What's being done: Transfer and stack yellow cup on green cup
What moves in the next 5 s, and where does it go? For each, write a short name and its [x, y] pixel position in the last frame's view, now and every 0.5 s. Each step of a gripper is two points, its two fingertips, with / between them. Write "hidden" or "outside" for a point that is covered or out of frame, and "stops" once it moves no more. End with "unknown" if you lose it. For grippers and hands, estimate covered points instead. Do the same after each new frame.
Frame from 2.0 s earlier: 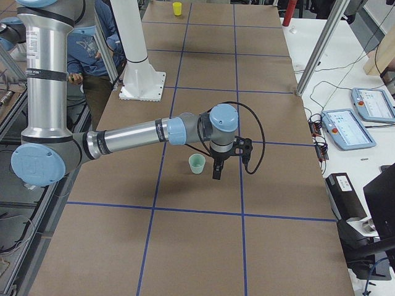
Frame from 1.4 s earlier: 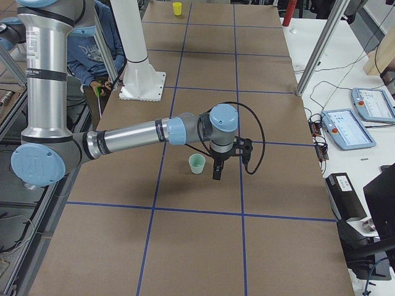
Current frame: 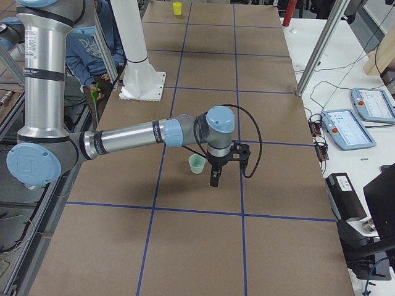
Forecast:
robot's left gripper: outside outside outside/[211, 0] [208, 1]/[212, 7] [205, 6]/[213, 12] [196, 5]/[205, 9] [184, 2]/[194, 4] [176, 6]/[186, 7] [174, 8]/[184, 8] stops
robot's right gripper: [218, 165]/[215, 185] [218, 165]/[214, 185] [217, 165]/[213, 184] [216, 164]/[213, 183] [214, 159]/[212, 178] [215, 156]/[214, 175] [213, 154]/[213, 172] [211, 155]/[211, 173] stops

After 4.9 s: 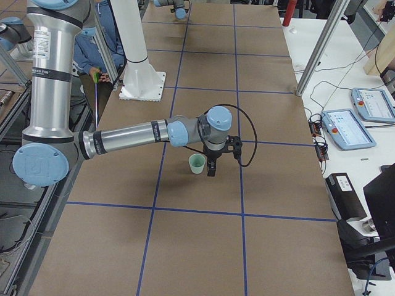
yellow cup: hidden hidden hidden hidden hidden hidden hidden [232, 5] [238, 15] [239, 31] [227, 51]
robot's left gripper: [173, 9]/[183, 9] [173, 8]/[183, 9] [172, 9]/[182, 10] [173, 9]/[180, 9] outside/[180, 0] outside outside/[197, 2] [221, 2]/[224, 8] [241, 19]/[240, 25] [242, 34]/[239, 39] [226, 58]/[218, 62]
robot's right gripper: [209, 156]/[210, 174] [209, 154]/[209, 172] [208, 154]/[209, 172] [208, 154]/[208, 172] [208, 154]/[208, 172] [208, 151]/[209, 169] [209, 146]/[210, 164] [211, 142]/[213, 160] [220, 129]/[223, 146] [226, 108]/[228, 124] [226, 86]/[227, 102]

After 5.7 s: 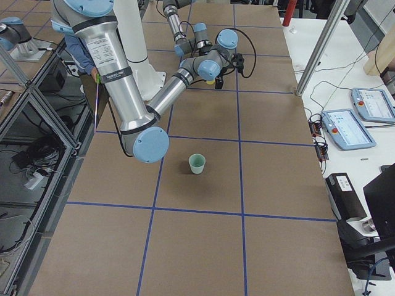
yellow cup: [210, 77] [203, 76] [200, 76] [199, 76] [199, 76] [199, 76] [200, 77] [200, 77] hidden hidden hidden
robot's left gripper: [215, 79]/[205, 81] [208, 77]/[197, 77] [202, 78]/[192, 78] [202, 79]/[192, 78] [204, 78]/[193, 78] [204, 79]/[194, 80] [204, 80]/[194, 80] [206, 80]/[195, 81] [203, 80]/[193, 81] [201, 80]/[196, 80] [202, 78]/[198, 79]
robot's right gripper: [215, 73]/[217, 88] [208, 69]/[210, 84] [206, 67]/[208, 82] [201, 69]/[203, 84] [198, 71]/[200, 84] [199, 75]/[200, 84] [199, 77]/[200, 84] [200, 80]/[200, 81] [201, 77]/[201, 78] [202, 81]/[202, 82] [214, 87]/[214, 88]

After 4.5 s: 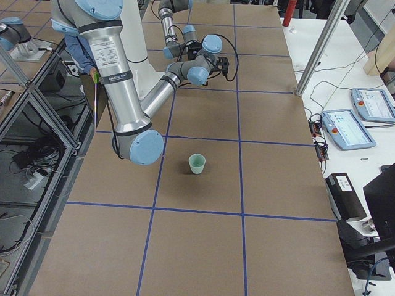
yellow cup: hidden hidden hidden [218, 139] [208, 148] [203, 153] [200, 156] [198, 159] [197, 161] stops
robot's left gripper: [201, 80]/[195, 80] [202, 79]/[198, 79] [212, 73]/[207, 74] [230, 61]/[218, 66] [239, 57]/[228, 64] [239, 57]/[228, 64] [238, 57]/[228, 64] [238, 57]/[227, 63] [237, 57]/[227, 63] [242, 48]/[233, 55] [248, 27]/[243, 36]
robot's right gripper: [202, 81]/[202, 82] [213, 85]/[213, 86] [223, 111]/[223, 112] [215, 142]/[215, 142] [205, 152]/[205, 153] [197, 156]/[197, 157] [196, 158]/[196, 159] [198, 159]/[197, 160] [198, 157]/[197, 162] [202, 147]/[200, 163] [217, 143]/[215, 161]

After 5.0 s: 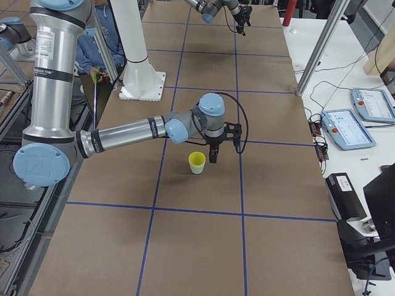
robot's left gripper: [248, 27]/[243, 36] [243, 11]/[241, 18] [233, 0]/[232, 3] outside outside outside stops
robot's right gripper: [217, 143]/[215, 161] [229, 149]/[227, 166] [228, 160]/[226, 179] [229, 162]/[227, 181] [227, 161]/[226, 180] [221, 164]/[220, 183] [219, 166]/[217, 185] [219, 164]/[218, 183] [221, 166]/[220, 185] [224, 165]/[223, 184] [224, 165]/[223, 184]

